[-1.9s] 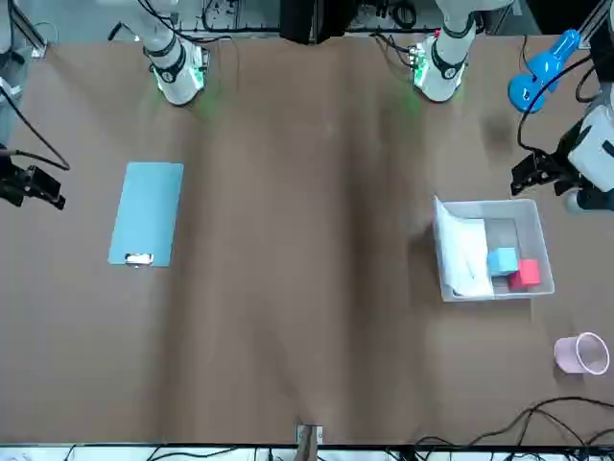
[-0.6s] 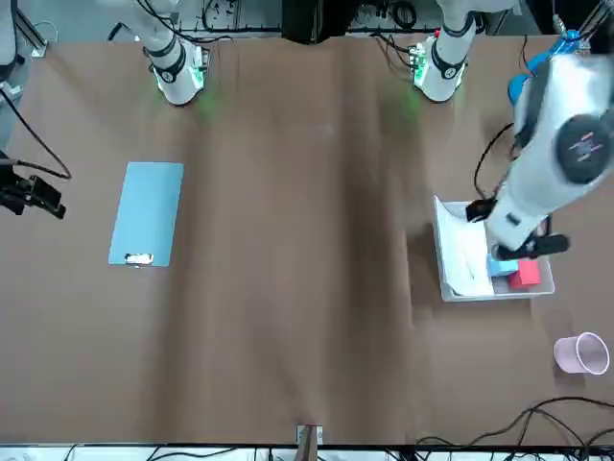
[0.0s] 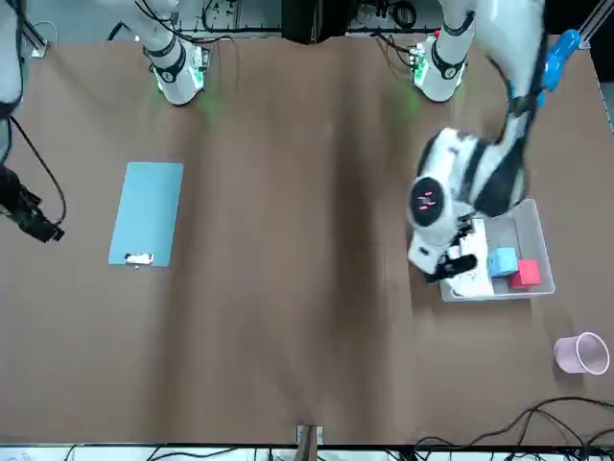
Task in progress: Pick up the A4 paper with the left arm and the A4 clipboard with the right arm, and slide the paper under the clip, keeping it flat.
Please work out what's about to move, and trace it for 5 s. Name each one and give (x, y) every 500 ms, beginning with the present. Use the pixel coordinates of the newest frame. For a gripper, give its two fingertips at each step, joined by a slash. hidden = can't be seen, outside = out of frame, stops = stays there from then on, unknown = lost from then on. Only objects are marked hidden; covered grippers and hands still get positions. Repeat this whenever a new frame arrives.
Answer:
light blue clipboard: (148, 213) (148, 213) (148, 213) (148, 213) (148, 213) (148, 214) (148, 215) (147, 217) (144, 209) (150, 221) (174, 233)
white A4 paper sheet: (462, 252) (462, 252) (462, 252) (463, 252) (466, 252) (472, 253) (478, 253) (497, 230) (500, 224) (492, 222) (482, 224)
left gripper: outside (2, 261)/(2, 244) (33, 260)/(36, 243) (65, 263)/(70, 245) (81, 265)/(87, 247) (96, 260)/(100, 246) (111, 255)/(113, 244) (113, 254)/(114, 249) (111, 252)/(112, 248) (114, 266)/(115, 263) (138, 278)/(139, 275)
right gripper: (435, 279)/(465, 263) (433, 255)/(450, 244) (435, 253)/(453, 242) (441, 251)/(455, 242) (454, 245)/(458, 243) (477, 243)/(481, 241) (500, 241)/(504, 239) (546, 235)/(550, 232) (555, 234)/(559, 231) (552, 230)/(556, 228) (549, 226)/(553, 223)

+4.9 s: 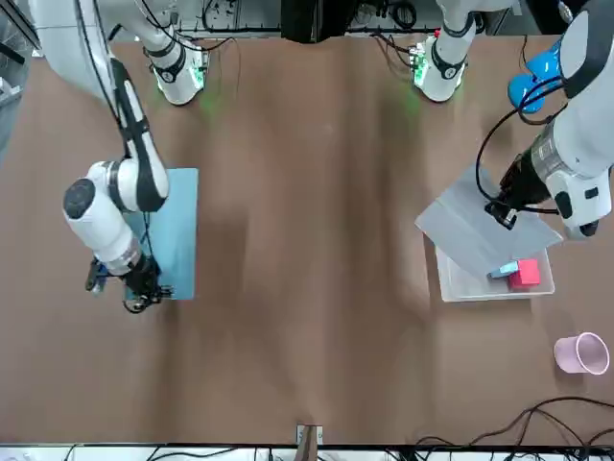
light blue clipboard: (161, 233) (226, 230) (269, 225) (306, 221) (321, 220) (325, 220) (323, 218) (323, 216) (322, 217) (319, 225) (319, 225)
white A4 paper sheet: (487, 222) (462, 230) (457, 243) (452, 253) (451, 252) (450, 251) (458, 253) (460, 255) (461, 257) (445, 257) (390, 244)
left gripper: (124, 279)/(125, 276) (194, 275)/(195, 271) (239, 265)/(240, 261) (278, 256)/(279, 253) (295, 252)/(296, 248) (299, 251)/(300, 247) (298, 253)/(300, 240) (299, 252)/(301, 238) (299, 254)/(300, 237) (296, 264)/(292, 244) (274, 283)/(264, 262)
right gripper: (553, 228)/(556, 225) (535, 220)/(539, 217) (528, 229)/(532, 226) (522, 236)/(526, 233) (520, 236)/(524, 233) (518, 235)/(522, 232) (526, 237)/(530, 234) (528, 238)/(532, 235) (529, 238)/(533, 235) (510, 237)/(514, 234) (443, 225)/(447, 222)

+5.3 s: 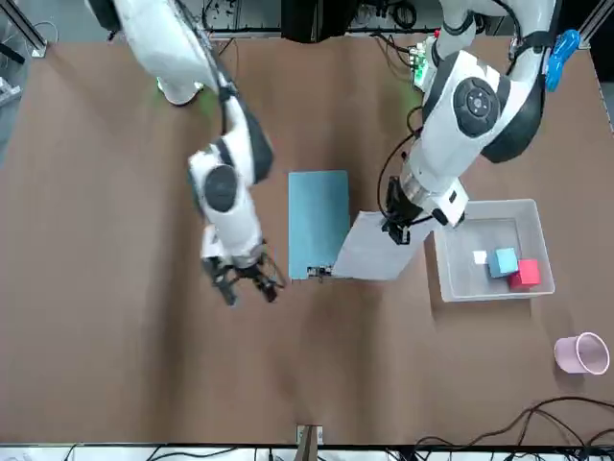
white A4 paper sheet: (380, 246) (331, 230) (325, 232) (333, 229) (323, 222) (321, 222) (319, 220) (322, 224) (322, 224) (323, 221) (324, 216)
left gripper: (234, 304)/(217, 282) (146, 302)/(112, 287) (69, 268)/(31, 264) (13, 206)/(0, 197) (18, 199)/(0, 192) (14, 198)/(0, 191) stops
right gripper: (431, 220)/(435, 217) (367, 194)/(371, 192) (352, 196)/(356, 194) (356, 190)/(360, 188) (342, 179)/(346, 177) (339, 179)/(342, 177) (331, 175)/(335, 173) (330, 184)/(334, 182) (330, 185)/(334, 183) (329, 187)/(334, 179) (334, 176)/(340, 158)

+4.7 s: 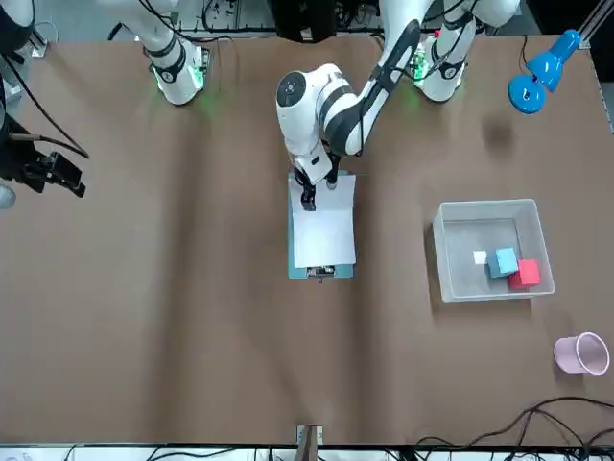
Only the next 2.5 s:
right gripper: (329, 188)/(335, 176) (337, 167)/(343, 147) (395, 220)/(410, 182) (452, 231)/(477, 191) (507, 228)/(537, 203) (562, 224)/(596, 215)

